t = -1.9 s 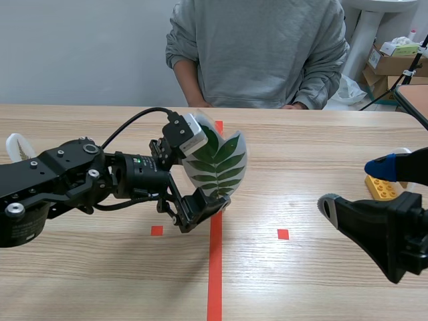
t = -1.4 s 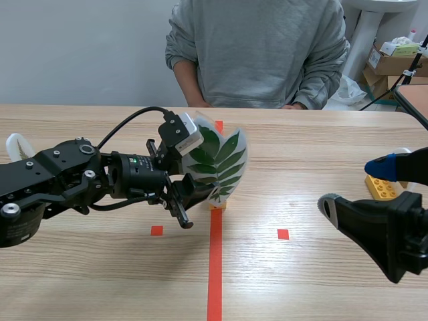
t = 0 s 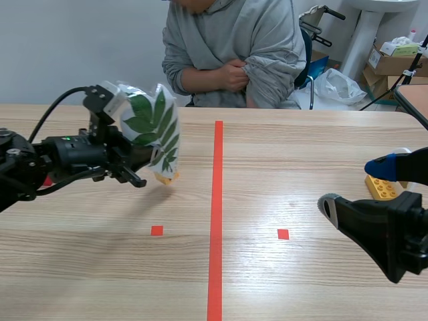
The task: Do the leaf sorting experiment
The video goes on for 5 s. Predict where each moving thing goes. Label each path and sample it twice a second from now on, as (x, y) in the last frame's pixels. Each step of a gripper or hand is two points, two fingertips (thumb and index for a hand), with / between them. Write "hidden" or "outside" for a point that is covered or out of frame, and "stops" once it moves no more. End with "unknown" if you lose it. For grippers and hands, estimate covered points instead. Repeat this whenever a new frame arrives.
green compound leaf cutout on yellow brick: (152, 131) (88, 134) (43, 141) (35, 145) stops
heart-shaped green leaf cutout on red brick: hidden hidden hidden hidden hidden hidden hidden hidden hidden (253, 96) (239, 128)
hand on the left: (245, 64)/(247, 78) outside outside outside outside outside outside outside outside (244, 87)/(246, 96) (240, 109)/(230, 121)
robot's left gripper: (160, 154)/(160, 154) (97, 158)/(97, 158) (55, 158)/(55, 158) (48, 164)/(48, 164) (29, 159)/(68, 165) (23, 144)/(68, 151) outside/(33, 130) outside/(49, 125) (36, 119)/(87, 147) (40, 148)/(89, 178) (40, 167)/(88, 198)

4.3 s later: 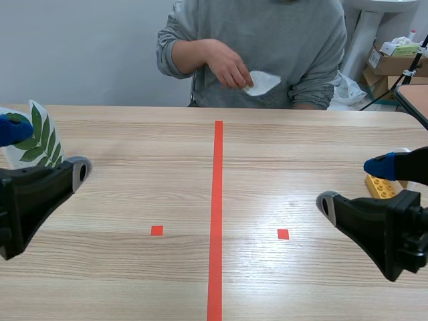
heart-shaped green leaf cutout on red brick: (259, 83) (245, 115) (230, 148) (215, 181) stops
hand on the left: (245, 78)/(253, 86) (242, 100)/(237, 111) (239, 123)/(220, 136) (235, 145)/(204, 160) outside outside outside outside outside outside outside
robot's left gripper: (40, 136)/(89, 166) (40, 166)/(89, 197) stops
robot's right gripper: (320, 193)/(364, 163) (321, 196)/(365, 165) (321, 196)/(365, 165) (321, 196)/(365, 165) (321, 196)/(365, 165) (321, 196)/(365, 165) (321, 196)/(365, 165) (321, 196)/(365, 165) (327, 196)/(368, 160) (287, 206)/(316, 173) (263, 190)/(287, 152)

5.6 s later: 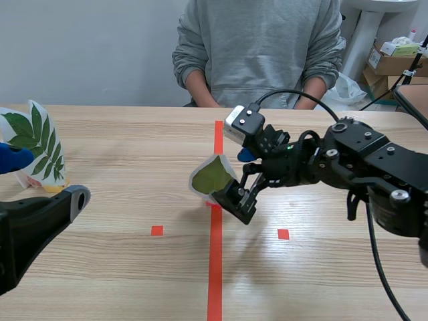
heart-shaped green leaf cutout on red brick: (215, 181) (215, 181) (214, 181) (220, 174) (260, 159) (341, 164) (406, 200) (409, 203) stops
robot's right gripper: (212, 188)/(238, 155) (196, 194)/(218, 167) (202, 181)/(210, 171) (209, 174)/(210, 174) (244, 150)/(244, 150) (341, 155)/(342, 155) (406, 191)/(407, 191) (396, 190)/(415, 194) (379, 182)/outside (385, 156)/outside (355, 164)/(392, 145)

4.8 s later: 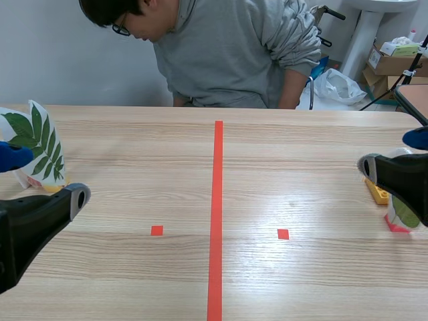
white plaque with branching leaf on blue brick: hidden hidden hidden hidden (191, 94) (230, 88) (225, 118) (221, 147) (217, 164) stops
hand on the left: outside outside (165, 115)/(148, 120) (162, 107)/(148, 113) (187, 95)/(180, 101) (225, 95)/(226, 103) (224, 125)/(217, 133) (222, 155)/(207, 163) (230, 178)/(199, 182) (240, 102)/(240, 109) (234, 102)/(232, 111)
hand on the right: outside outside outside outside (222, 102)/(220, 115) (281, 112)/(280, 122) outside outside outside outside (259, 106)/(263, 116)
robot's right gripper: (363, 156)/(405, 134) (343, 183)/(377, 159) (352, 213)/(390, 180) (333, 217)/(369, 183) (341, 225)/(376, 195) (339, 217)/(374, 189) stops

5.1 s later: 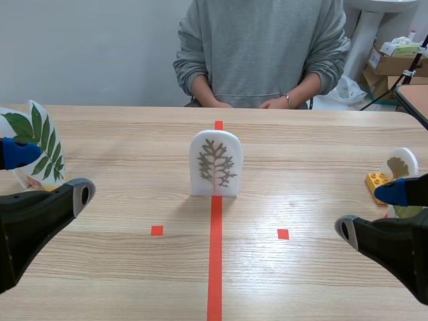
white plaque with branching leaf on blue brick: (216, 164) (216, 164) (216, 164) (216, 164) (216, 164) (216, 164) (216, 164) (219, 168) (222, 172) (223, 173) (191, 150)
hand on the left: (232, 107)/(227, 116) (237, 108)/(231, 118) (241, 108)/(235, 117) (244, 107)/(238, 116) (245, 107)/(239, 116) (245, 108)/(239, 117) (246, 108)/(239, 116) (242, 108)/(236, 118) (241, 108)/(235, 118) outside outside
hand on the right: (259, 106)/(263, 116) outside outside outside outside outside outside outside outside (185, 61)/(181, 68) (172, 80)/(170, 90)
robot's left gripper: (47, 158)/(93, 187) (45, 159)/(92, 192) (60, 172)/(98, 202) (123, 170)/(151, 206) (153, 155)/(177, 186) (194, 151)/(217, 181) (212, 167)/(233, 201) (216, 174)/(227, 192) (224, 181)/(224, 181) (224, 180)/(224, 181) (192, 159)/(192, 160)
robot's right gripper: (339, 217)/(374, 189) (339, 217)/(374, 189) (338, 215)/(374, 188) (339, 215)/(374, 187) (338, 200)/(374, 173) stops

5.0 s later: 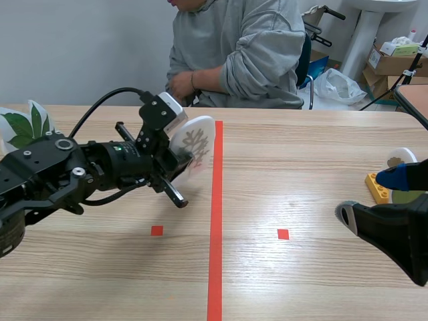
green compound leaf cutout on yellow brick: (35, 145) (35, 145) (34, 145) (30, 144) (27, 144) stops
white plaque with branching leaf on blue brick: (191, 150) (126, 147) (77, 157) (58, 171) (55, 172) stops
hand on the right: (172, 80)/(170, 90) (167, 89)/(163, 94) (174, 103)/(176, 111) (187, 104)/(185, 111) outside outside outside outside outside outside outside
robot's left gripper: (192, 159)/(192, 160) (135, 155)/(136, 155) (83, 169)/(84, 169) (62, 176)/(63, 176) (60, 176)/(63, 176) (49, 181)/(71, 182) (39, 164)/(64, 168) (9, 133)/(40, 140) (54, 116)/(86, 134) (69, 186)/(109, 218) (66, 191)/(111, 227)

